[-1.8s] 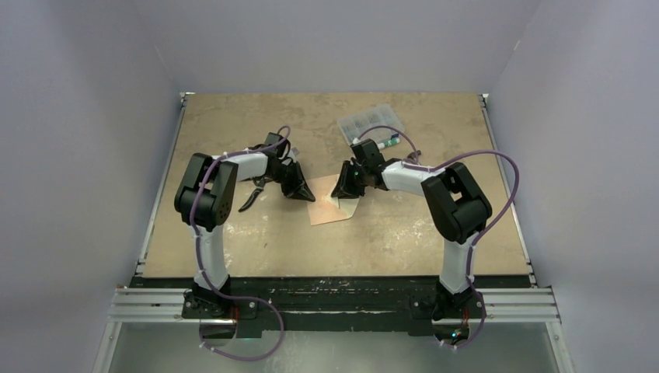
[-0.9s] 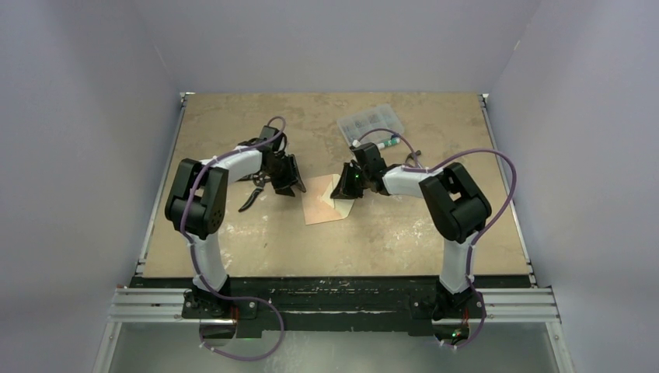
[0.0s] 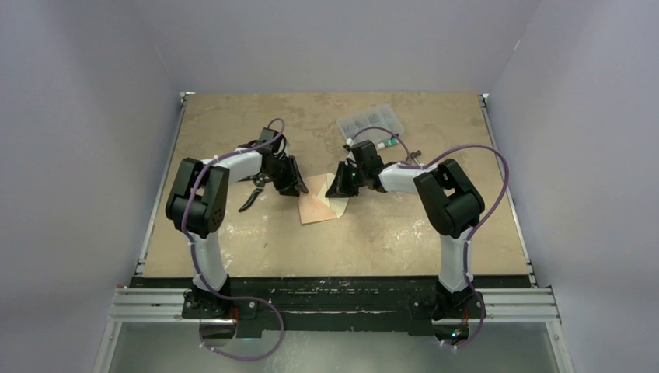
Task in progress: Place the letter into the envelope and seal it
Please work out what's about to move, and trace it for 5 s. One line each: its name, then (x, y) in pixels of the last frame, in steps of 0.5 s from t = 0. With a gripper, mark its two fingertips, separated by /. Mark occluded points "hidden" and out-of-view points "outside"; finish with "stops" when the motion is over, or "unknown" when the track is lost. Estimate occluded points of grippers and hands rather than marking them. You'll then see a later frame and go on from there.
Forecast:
peach envelope: (322, 198) (326, 197) (329, 197) (333, 196) (335, 192) stops
green and white glue stick: (388, 142) hidden hidden hidden (388, 143) (388, 143) (387, 142) (388, 144) (386, 145) (364, 141) (337, 138)
robot's left gripper: (300, 195)/(307, 192) (292, 187)/(302, 183) (296, 180)/(302, 179) (312, 186)/(315, 185) (317, 178)/(320, 177) (322, 166)/(329, 165) (321, 165)/(328, 164) (315, 158)/(322, 157) (304, 146)/(313, 145) (312, 136)/(330, 129) (324, 145)/(335, 137)
robot's right gripper: (327, 196)/(327, 196) (328, 193)/(332, 194) (329, 181)/(337, 183) (362, 153)/(371, 156) (385, 147)/(391, 153) (386, 140)/(394, 148) (383, 138)/(392, 145) (387, 140)/(395, 144) (390, 151)/(394, 152) (359, 134)/(363, 133) (332, 142)/(335, 139)

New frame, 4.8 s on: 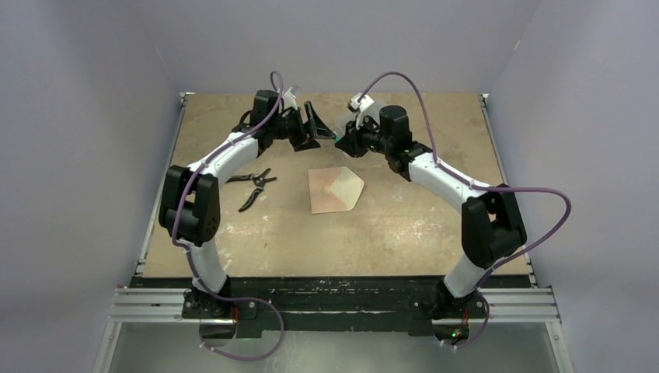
green and white glue stick: (338, 137) (335, 140) (336, 140) (341, 124) (341, 103) (340, 101) (339, 105) (338, 109) (339, 112) (340, 117) (331, 115)
small white glue cap: hidden hidden hidden (349, 128) (350, 106) (349, 104) hidden hidden hidden hidden hidden
robot's left gripper: (322, 144)/(335, 135) (330, 144)/(334, 140) (332, 144)/(335, 141) (335, 115)/(337, 113) (334, 97)/(335, 94) (334, 97)/(334, 94) (334, 100)/(334, 97) (335, 110)/(337, 104) (338, 109)/(338, 105) (338, 114)/(338, 110) (317, 107)/(317, 103)
robot's right gripper: (337, 143)/(340, 140) (330, 146)/(333, 143) (325, 149)/(334, 140) (355, 111)/(363, 118) (354, 103)/(350, 113) (349, 97)/(347, 105) (345, 102)/(345, 105) (342, 107)/(342, 109) (342, 108)/(342, 111) (346, 113)/(347, 115) (363, 121)/(364, 122)

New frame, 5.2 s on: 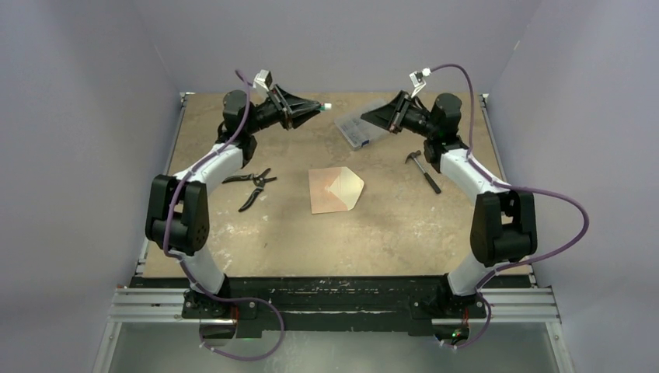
green and white glue stick: (321, 107) (319, 128) (316, 145) (316, 147) (318, 146) (329, 142) (335, 140) (333, 135) (326, 117) (325, 115) (325, 126)
robot's left gripper: (319, 108)/(319, 104) (322, 134)/(326, 132) (314, 146)/(319, 145) (313, 148)/(318, 147) (315, 146)/(319, 145) (329, 141)/(332, 141) (336, 139)/(337, 139) (335, 135)/(337, 135) (330, 121)/(332, 121) (328, 119)/(330, 120) (327, 126)/(330, 129)
robot's right gripper: (364, 115)/(365, 116) (394, 151)/(397, 152) (400, 181)/(404, 181) (398, 181)/(407, 182) (395, 161)/(411, 162) (338, 134)/(351, 120) (331, 149)/(339, 136) (330, 144)/(333, 140) (322, 133)/(325, 131) (317, 136)/(329, 129) (324, 111)/(337, 105)

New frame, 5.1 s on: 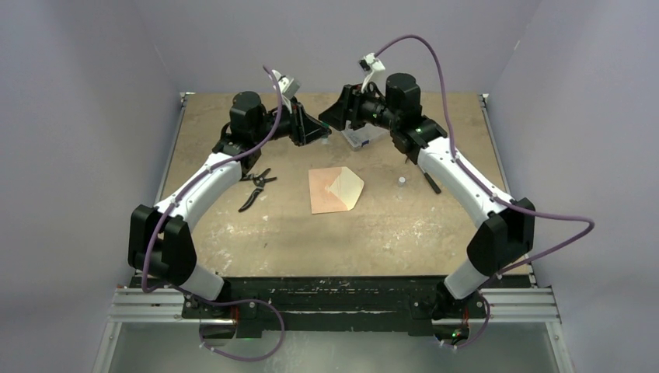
green and white glue stick: (325, 131) (325, 129) (323, 124) (325, 133) (331, 146) (330, 152) (329, 154) (328, 155) (327, 155) (326, 150) (326, 142)
robot's left gripper: (328, 127)/(330, 130) (329, 129)/(331, 132) (322, 124)/(325, 128) (326, 139)/(328, 144) (332, 151)/(332, 155) (331, 155)/(330, 159) (330, 156)/(330, 160) (329, 155)/(329, 159) (329, 156)/(329, 160) (328, 155)/(328, 159) (327, 143)/(329, 150)
robot's right gripper: (320, 115)/(333, 111) (321, 115)/(322, 114) (323, 113)/(325, 113) (316, 106)/(331, 110) (340, 144)/(348, 135) (333, 148)/(340, 141) (333, 145)/(341, 136) (325, 138)/(333, 129) (321, 146)/(328, 140) (321, 148)/(326, 145) (323, 138)/(325, 137)

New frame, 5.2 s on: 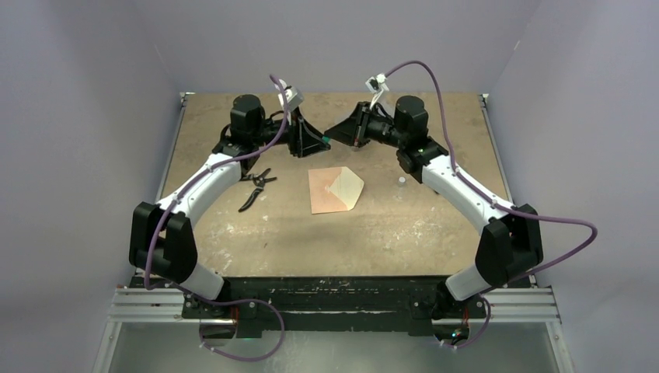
green and white glue stick: (326, 139) (324, 144) (322, 152) (322, 148) (321, 125) (327, 125) (334, 137) (334, 142) (333, 140) (327, 133) (321, 129)
robot's left gripper: (326, 137)/(330, 145) (327, 142)/(328, 145) (326, 155)/(326, 159) (325, 152)/(325, 157) (317, 122)/(320, 128) (327, 128)/(329, 132) (335, 142)/(335, 145) (335, 146)/(336, 150) (335, 144)/(335, 148) (324, 130)/(325, 136) (323, 127)/(324, 134)
robot's right gripper: (324, 133)/(326, 132) (321, 134)/(330, 131) (324, 147)/(329, 141) (326, 143)/(326, 143) (323, 121)/(323, 122) (340, 117)/(351, 123) (341, 137)/(348, 130) (338, 133)/(341, 129) (338, 136)/(338, 135) (330, 125)/(331, 126) (327, 120)/(336, 130)

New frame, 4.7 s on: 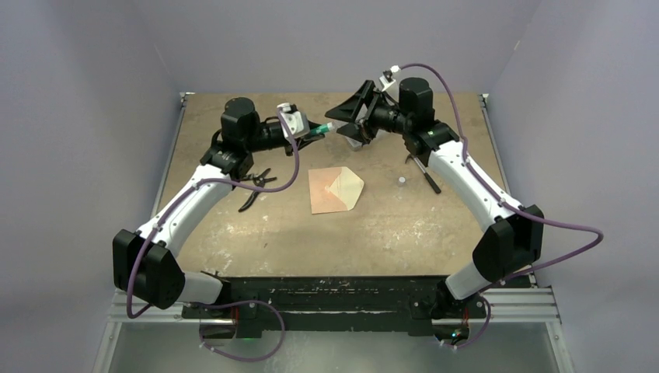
green and white glue stick: (322, 130) (320, 129) (317, 129) (318, 129) (320, 135) (320, 135) (322, 135) (335, 137) hidden hidden hidden
robot's left gripper: (323, 128)/(325, 134) (323, 126)/(325, 132) (323, 124)/(326, 130) (311, 121)/(322, 141) (318, 134)/(321, 141) (321, 135)/(323, 140) (320, 136)/(323, 141) (299, 122)/(319, 137) (291, 152)/(301, 151) (312, 178)/(313, 178) (318, 170)/(319, 170)
robot's right gripper: (327, 114)/(337, 128) (322, 121)/(330, 127) (320, 122)/(322, 124) (324, 122)/(326, 123) (324, 129)/(326, 131) (316, 131)/(323, 134) (316, 135)/(319, 136) (328, 129)/(332, 129) (337, 164)/(341, 163) (327, 179)/(331, 178) (326, 189)/(330, 188)

